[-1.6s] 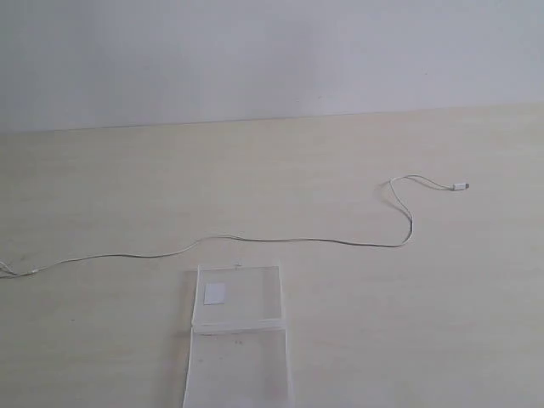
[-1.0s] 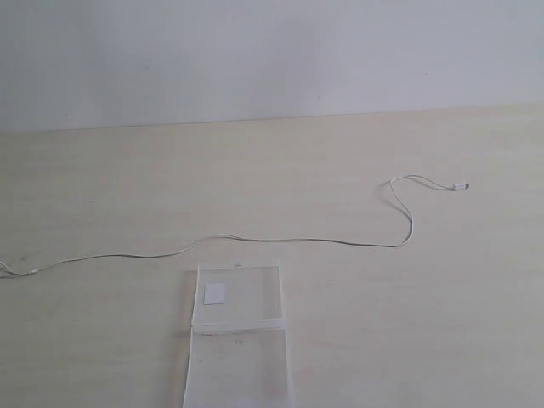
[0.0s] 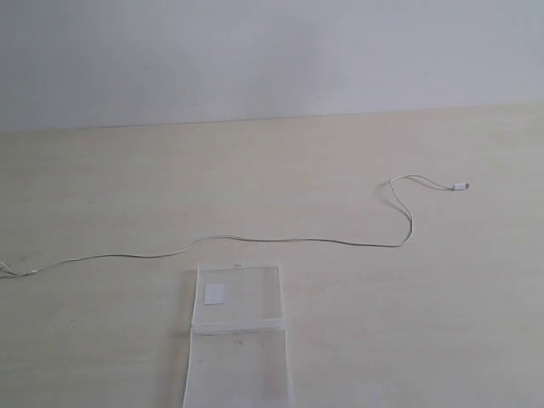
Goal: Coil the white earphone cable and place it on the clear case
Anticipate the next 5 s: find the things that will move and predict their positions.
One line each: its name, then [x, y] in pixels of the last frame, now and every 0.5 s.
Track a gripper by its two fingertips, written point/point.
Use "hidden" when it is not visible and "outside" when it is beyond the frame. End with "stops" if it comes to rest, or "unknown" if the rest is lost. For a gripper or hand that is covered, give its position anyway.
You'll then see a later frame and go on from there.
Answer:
white earphone cable: [259, 240] [259, 240] [259, 240] [259, 240] [259, 240] [259, 240] [259, 240] [257, 234] [211, 196] [113, 146] [100, 156]
robot's left gripper: outside [110, 107]/[111, 107] [170, 181]/[179, 193] [175, 226]/[184, 238] [173, 233]/[189, 253] [176, 240]/[191, 262] [188, 247]/[189, 248] [182, 235]/[182, 236] [157, 139]/[157, 140] outside outside

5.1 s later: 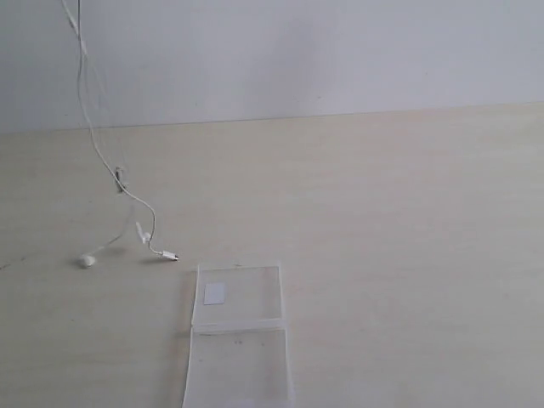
white earphone cable: [109, 161] [98, 148] [87, 134] [90, 131] [95, 129] [101, 127] [153, 145] [138, 162] [170, 147] [156, 160] [169, 162]
robot's right gripper: outside outside outside outside outside [335, 24]/[335, 24] [243, 43]/[248, 39] [201, 54]/[209, 31] [193, 57]/[203, 31] [146, 74]/[154, 35] [152, 100]/[157, 60]

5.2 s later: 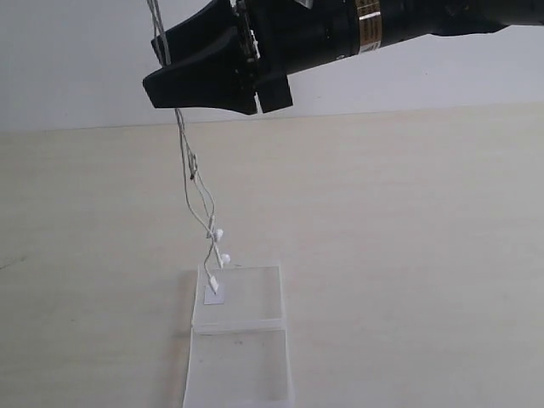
white earphone cable: [190, 157] [166, 164] [149, 174] [189, 171] [174, 174] [187, 170] [192, 167] [190, 163] [179, 152] [186, 162] [191, 142]
robot's right gripper: [147, 92]/[154, 53] [133, 108]/[139, 68] [131, 109]/[136, 67] [133, 107]/[137, 73] [138, 121]/[141, 79] [140, 126]/[141, 81] [141, 105]/[141, 98] [140, 101]/[140, 101] [139, 99]/[139, 98] [136, 75]/[136, 75] outside

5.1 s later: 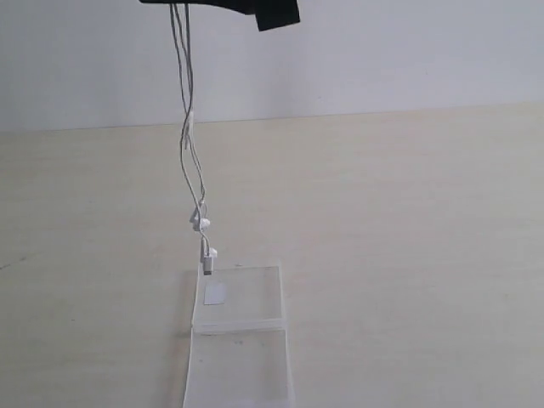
white earphone cable: [191, 136] [187, 124] [184, 113] [173, 108] [187, 106] [186, 112] [192, 114] [199, 112] [207, 111] [195, 114] [173, 132]
robot's left gripper: outside outside outside outside outside outside outside outside outside outside outside/[9, 45]

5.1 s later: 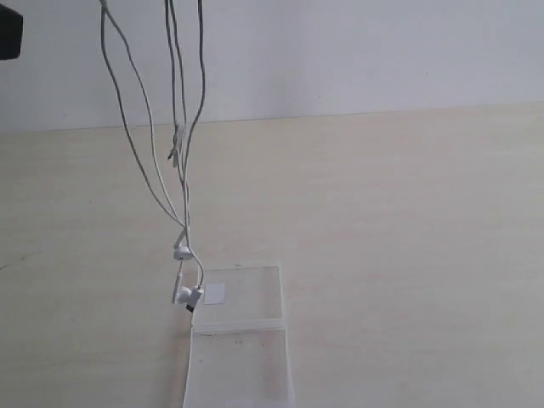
white earphone cable: [168, 136] [168, 129] [168, 122] [168, 115] [158, 122] [148, 129] [139, 136] [118, 155] [128, 153] [140, 140] [155, 127]
robot's left gripper: outside/[14, 33] outside/[16, 25] outside/[19, 28] [4, 63]/[59, 118] [8, 66]/[67, 117] outside/[59, 106] outside/[30, 75] outside/[4, 20] [42, 29]/[98, 70] [94, 47]/[137, 94] [109, 50]/[150, 89]

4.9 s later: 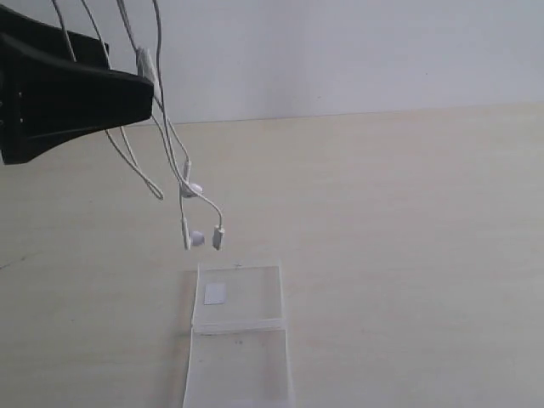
white earphone cable: [156, 123] [153, 140] [129, 136] [137, 139] [135, 137] [148, 127] [161, 124] [163, 116] [175, 105] [163, 95] [167, 94]
robot's left gripper: [103, 53]/[145, 95] [133, 58]/[171, 89] [162, 55]/[180, 68] [161, 64]/[177, 76] [142, 42]/[145, 44] [132, 64]/[177, 94] [98, 111]/[134, 185] outside/[55, 140] [37, 27]/[105, 62] [79, 62]/[148, 87] [128, 51]/[208, 97]

